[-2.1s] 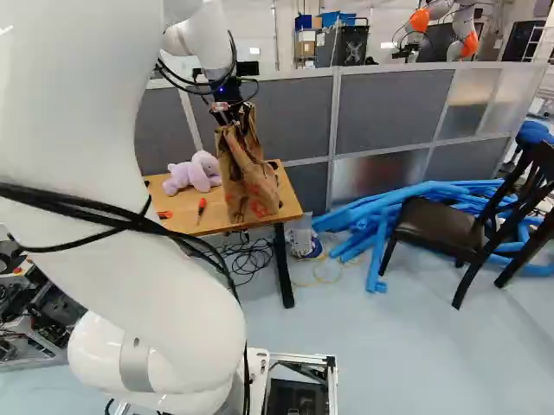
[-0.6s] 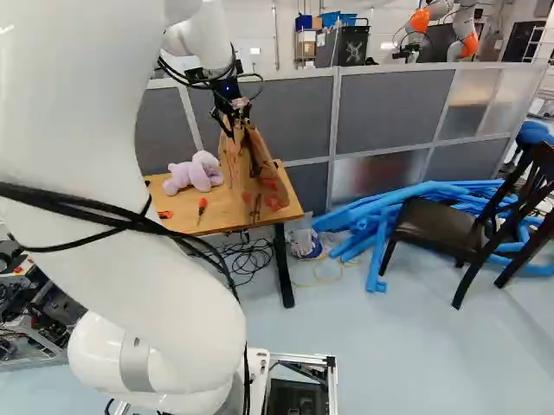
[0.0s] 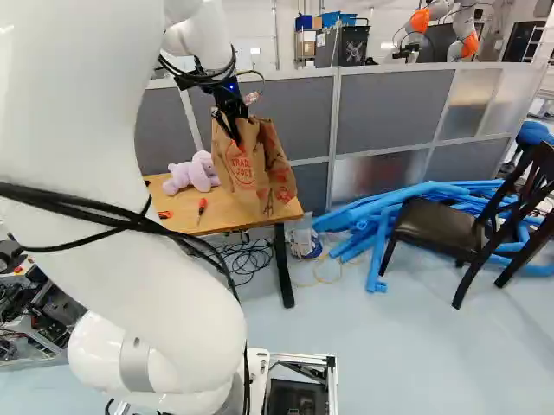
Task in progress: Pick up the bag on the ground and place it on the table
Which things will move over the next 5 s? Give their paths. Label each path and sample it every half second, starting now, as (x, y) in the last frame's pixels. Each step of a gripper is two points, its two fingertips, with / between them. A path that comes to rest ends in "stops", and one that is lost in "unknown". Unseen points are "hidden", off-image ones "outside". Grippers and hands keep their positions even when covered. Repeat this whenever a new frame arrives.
brown Trader Joe's paper bag: (253, 166) (252, 162) (250, 159) (248, 157) (246, 156) (245, 156) (245, 159) (246, 164) (247, 169) stops
black gripper with orange fingertips: (239, 147)/(242, 144) (238, 148)/(241, 145) (239, 149)/(241, 146) (240, 150)/(241, 146) (241, 150)/(241, 146) (241, 150)/(241, 146) (242, 153)/(242, 149) (243, 159)/(243, 154) (245, 165)/(244, 160) (245, 168)/(243, 156) (245, 167)/(241, 149)

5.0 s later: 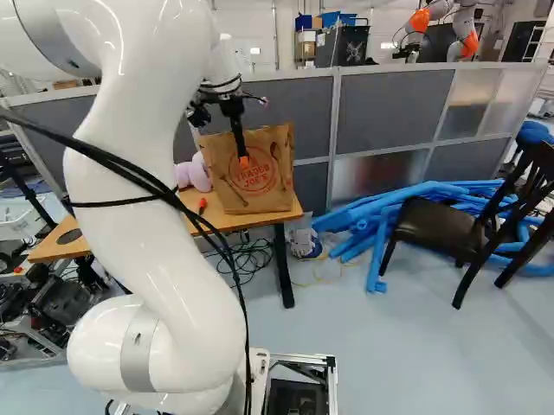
brown Trader Joe's paper bag: (251, 170) (251, 170) (251, 170) (251, 170) (253, 169) (255, 166) (258, 162) stops
black gripper with orange fingertips: (245, 167)/(241, 149) (244, 158)/(239, 141) (241, 148)/(237, 132) (241, 144)/(236, 129) (241, 144)/(236, 129) (241, 144)/(236, 129) (241, 144)/(236, 129) (241, 145)/(236, 130) (241, 145)/(236, 131) (240, 152)/(242, 135) (240, 160)/(248, 139)

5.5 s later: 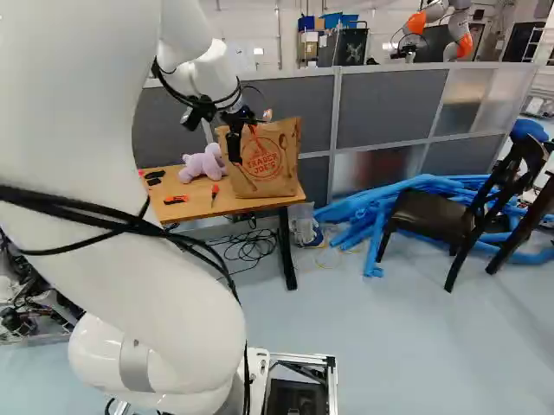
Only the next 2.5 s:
black gripper with orange fingertips: (240, 167)/(254, 143) (256, 169)/(249, 148) (269, 170)/(243, 153) (280, 169)/(236, 160) (281, 182)/(232, 177) (282, 192)/(231, 188)

